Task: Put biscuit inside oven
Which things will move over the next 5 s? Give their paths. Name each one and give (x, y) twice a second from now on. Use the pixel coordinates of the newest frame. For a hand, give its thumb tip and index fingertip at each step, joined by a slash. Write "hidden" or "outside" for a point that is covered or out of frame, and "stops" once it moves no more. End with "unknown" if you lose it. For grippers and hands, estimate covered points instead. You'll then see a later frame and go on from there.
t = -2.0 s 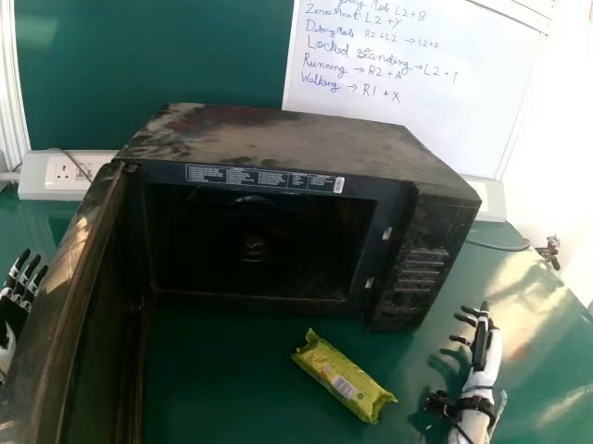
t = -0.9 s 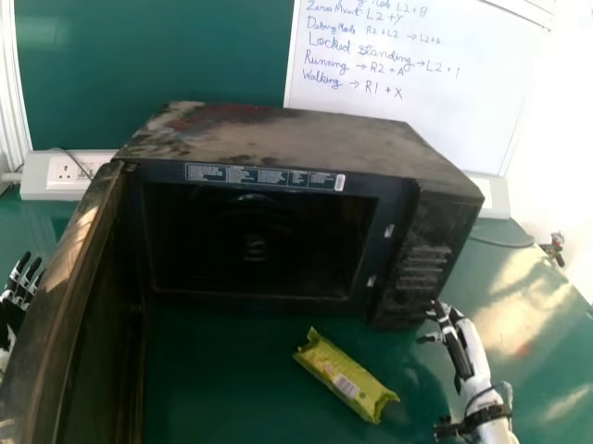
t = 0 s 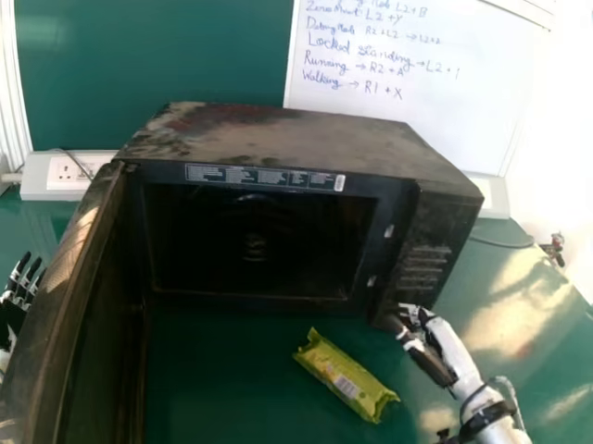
right robot hand: (387, 316)/(398, 306) (361, 330)/(390, 303) (333, 350)/(368, 317) (319, 370)/(358, 331) (313, 386)/(354, 346) (305, 394)/(347, 351) (302, 401)/(344, 352) (299, 403)/(343, 353) (312, 390)/(345, 352) (314, 388)/(345, 353) (319, 385)/(351, 357)

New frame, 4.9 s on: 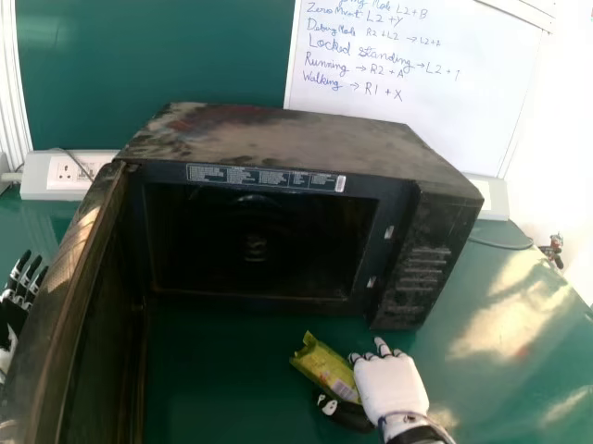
green biscuit packet: (341, 378) (347, 368) (350, 361) (353, 353) (353, 317) (349, 314) (344, 307) (329, 299) (313, 288) (303, 284) (292, 281)
right robot hand: (316, 389)/(349, 358) (329, 369)/(356, 352) (332, 360)/(360, 344) (335, 352)/(364, 337) (337, 321)/(368, 305) (335, 316)/(364, 301) (329, 312)/(358, 294) (313, 303)/(343, 285) (298, 291)/(328, 272) (289, 289)/(317, 268) (279, 287)/(305, 265)

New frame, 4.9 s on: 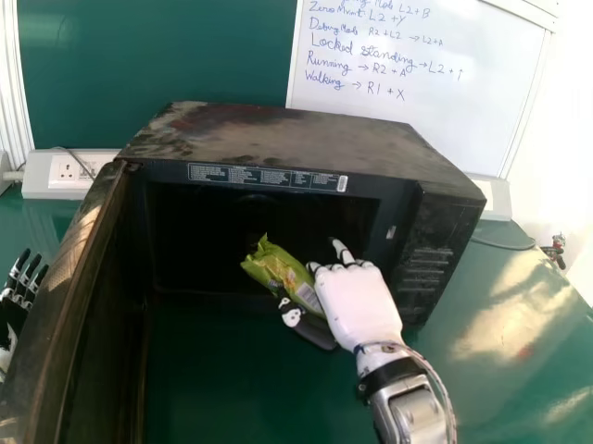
green biscuit packet: (295, 281) (284, 280) (277, 278) (271, 273) (264, 266) (260, 253) (257, 242) (253, 238) (246, 236) (245, 234) (251, 236)
right robot hand: (281, 288)/(308, 265) (271, 286)/(296, 265) (264, 284)/(288, 262) (259, 279)/(282, 256) (253, 273)/(275, 249) (248, 259)/(271, 238) (244, 247)/(268, 227) (240, 242)/(262, 222) (235, 241)/(256, 221) (234, 240)/(254, 220) (240, 241)/(260, 221)

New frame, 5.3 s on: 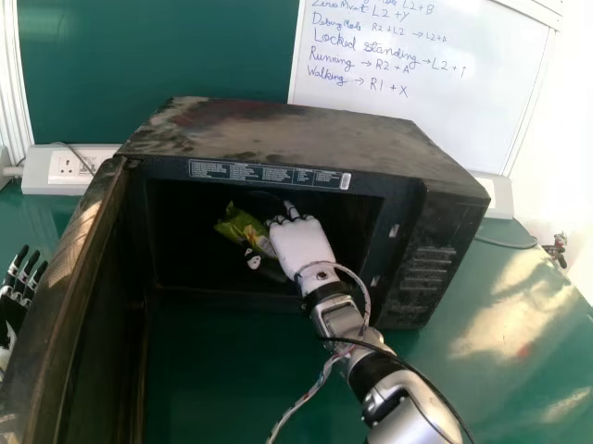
green biscuit packet: (257, 239) (254, 253) (254, 256) (255, 257) (255, 257) stops
right robot hand: (246, 241)/(267, 222) (241, 248)/(267, 214) (228, 253)/(258, 212) (232, 267)/(264, 224) (240, 284)/(275, 239) (249, 301)/(286, 254) (289, 302)/(308, 266) (351, 290)/(349, 272) (387, 285)/(377, 279) (423, 303)/(410, 295) (458, 289)/(438, 286)

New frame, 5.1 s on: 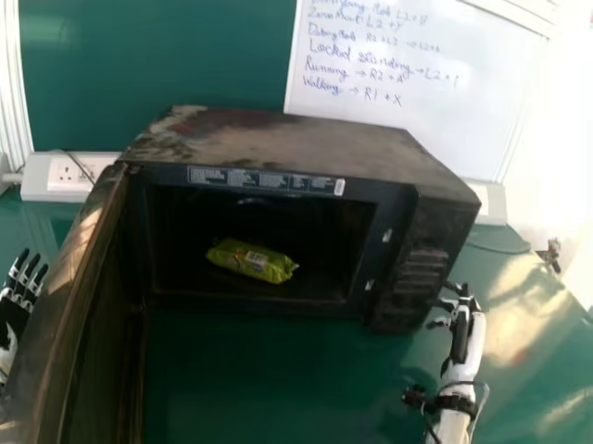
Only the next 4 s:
black microwave oven door: (83, 324) (83, 324) (84, 324) (85, 324) (87, 325) (106, 327) (189, 316) (246, 283) (259, 250)
left robot hand: (0, 300)/(27, 249) (0, 297)/(30, 247) (2, 287)/(41, 242) (3, 276)/(55, 237) (11, 271)/(71, 235) (17, 272)/(84, 236) (23, 274)/(94, 238) (36, 277)/(109, 241) (47, 279)/(123, 244)

